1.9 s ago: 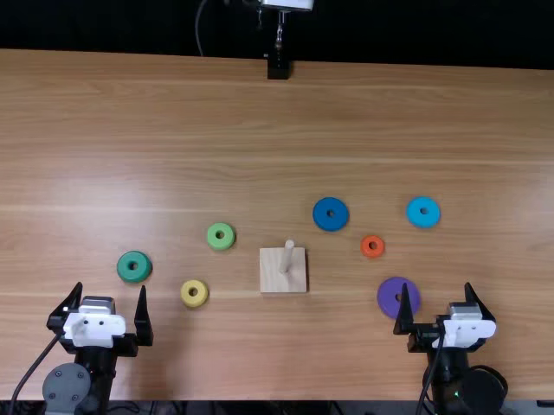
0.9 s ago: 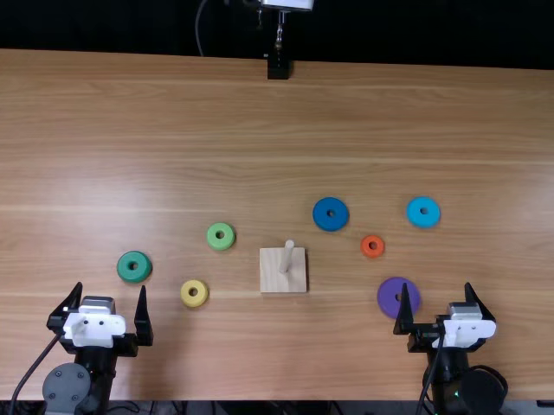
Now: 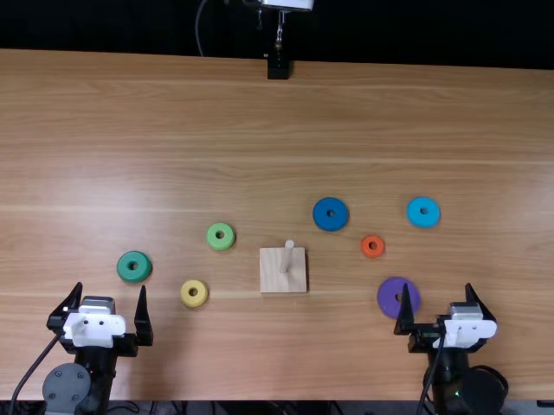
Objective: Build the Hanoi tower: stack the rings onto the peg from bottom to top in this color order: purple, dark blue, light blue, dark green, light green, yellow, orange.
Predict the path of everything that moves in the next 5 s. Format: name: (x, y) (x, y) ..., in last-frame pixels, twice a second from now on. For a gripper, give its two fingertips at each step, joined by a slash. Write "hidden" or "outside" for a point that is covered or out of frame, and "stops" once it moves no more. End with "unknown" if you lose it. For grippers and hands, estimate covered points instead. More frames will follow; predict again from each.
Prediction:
robot's right gripper: (407, 283)/(466, 282) (424, 278)/(490, 276) (418, 271)/(477, 277) (391, 289)/(446, 295) (386, 270)/(440, 270) (372, 288)/(424, 285) (370, 284)/(421, 281) (367, 291)/(417, 288) (366, 286)/(415, 283) (367, 294)/(417, 290) (367, 297)/(416, 294)

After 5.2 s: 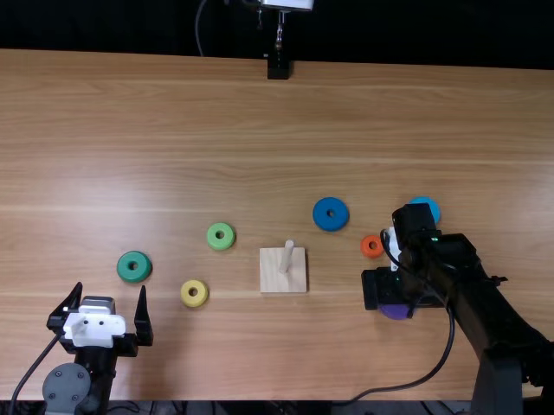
purple ring: (399, 298) (398, 298) (397, 296) (390, 284) (366, 263) (342, 242) (322, 233) (305, 233) (295, 235) (291, 238) (286, 241)
robot's right gripper: (367, 298)/(416, 295) (367, 299)/(416, 296) (373, 299)/(414, 295) (374, 265)/(416, 262) (353, 262)/(398, 249) (326, 256)/(369, 226) (295, 250)/(334, 216) (282, 251)/(319, 217) (271, 258)/(306, 222) (268, 259)/(303, 224) (268, 259)/(302, 224)

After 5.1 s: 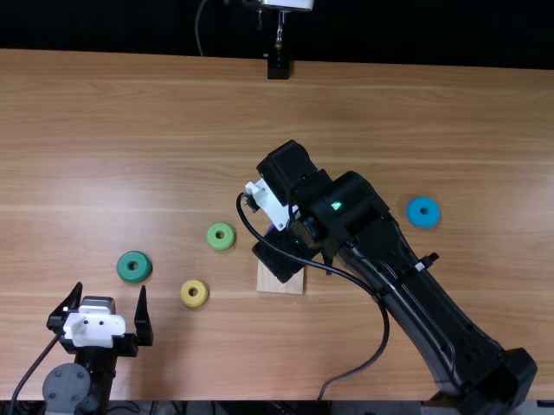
purple ring: (285, 242) (283, 253) (282, 264) (281, 269) stops
robot's right gripper: (267, 260)/(303, 224) (258, 251)/(298, 211) (273, 185)/(325, 147) (320, 169)/(378, 161) (300, 181)/(353, 175) (300, 197)/(349, 190) (301, 208)/(348, 202) (307, 210)/(354, 205) (307, 212)/(353, 207) (307, 217)/(353, 211) (313, 216)/(347, 212)

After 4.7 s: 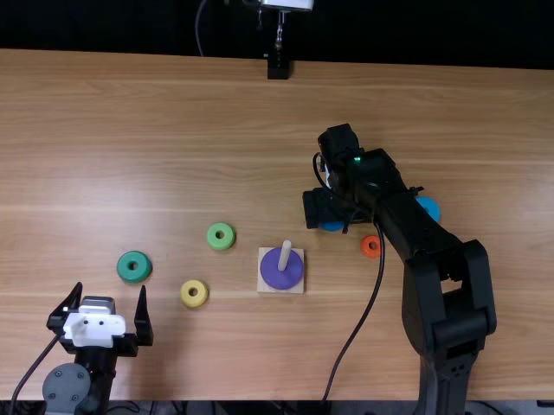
dark blue ring: (332, 214) (334, 212) (337, 182) (325, 191) hidden (292, 238) (288, 237) stops
robot's right gripper: (310, 217)/(350, 212) (313, 214)/(346, 210) (317, 185)/(353, 179) (301, 198)/(339, 179) (270, 219)/(304, 190) (281, 262)/(313, 232) (274, 257)/(305, 227) stops

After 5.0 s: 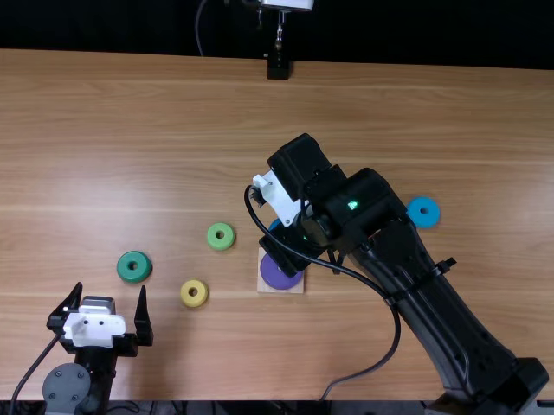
dark blue ring: (287, 234) (285, 238) (284, 249) (283, 260) (282, 266) stops
robot's right gripper: (272, 254)/(303, 225) (270, 256)/(301, 228) (270, 261)/(304, 229) (263, 258)/(303, 222) (262, 190)/(311, 165) (369, 167)/(423, 163) (424, 181)/(478, 182) (404, 193)/(452, 194) (396, 206)/(441, 207) stops

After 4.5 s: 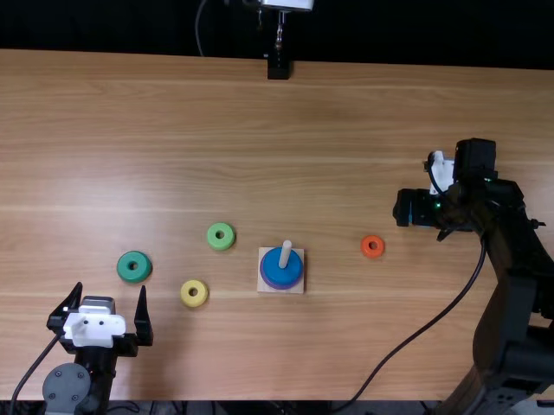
light blue ring: (423, 212) (422, 211) (420, 210) (421, 201) (383, 212) (347, 201) (321, 210) (297, 220) (293, 231) (292, 235) (290, 238)
robot's right gripper: (394, 208)/(439, 210) (393, 206)/(437, 207) (399, 207)/(428, 208) (401, 193)/(431, 194) (363, 210)/(395, 203) (328, 203)/(361, 188) (289, 224)/(322, 203) (279, 232)/(311, 210) (274, 243)/(305, 221) (276, 249)/(307, 226) (271, 253)/(301, 229)

